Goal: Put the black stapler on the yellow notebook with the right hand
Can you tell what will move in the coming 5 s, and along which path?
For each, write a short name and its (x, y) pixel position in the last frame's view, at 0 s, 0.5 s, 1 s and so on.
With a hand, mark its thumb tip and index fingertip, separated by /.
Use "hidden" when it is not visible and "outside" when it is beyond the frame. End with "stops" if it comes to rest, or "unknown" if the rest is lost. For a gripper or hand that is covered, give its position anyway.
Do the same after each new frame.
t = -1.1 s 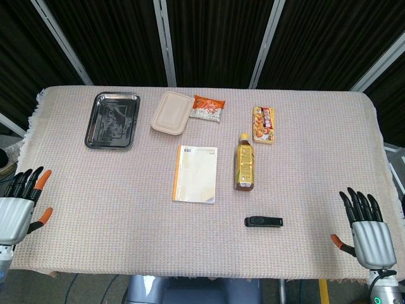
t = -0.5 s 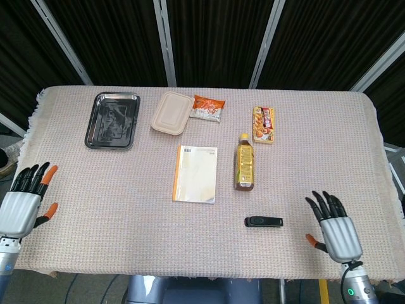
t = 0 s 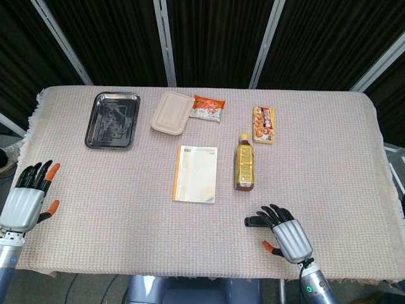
black stapler: (264, 222) (264, 222) (264, 224) (264, 227) (255, 227) (234, 221) (212, 207) (201, 192) (194, 185) (191, 186) (190, 187)
left robot hand: (58, 201)/(59, 163) (57, 201)/(58, 164) (58, 201)/(59, 165) (58, 202)/(60, 165) (57, 202)/(59, 165) (55, 200)/(57, 163) (56, 197)/(57, 160) (54, 194)/(54, 158) (52, 192)/(52, 156) stops
right robot hand: (263, 242)/(256, 212) (256, 234)/(250, 209) (256, 232)/(252, 213) (254, 232)/(253, 218) (246, 232)/(242, 217) (226, 227)/(219, 210) (205, 212)/(197, 195) (194, 199)/(186, 182) (189, 192)/(181, 175) (188, 197)/(177, 177) (187, 196)/(171, 171)

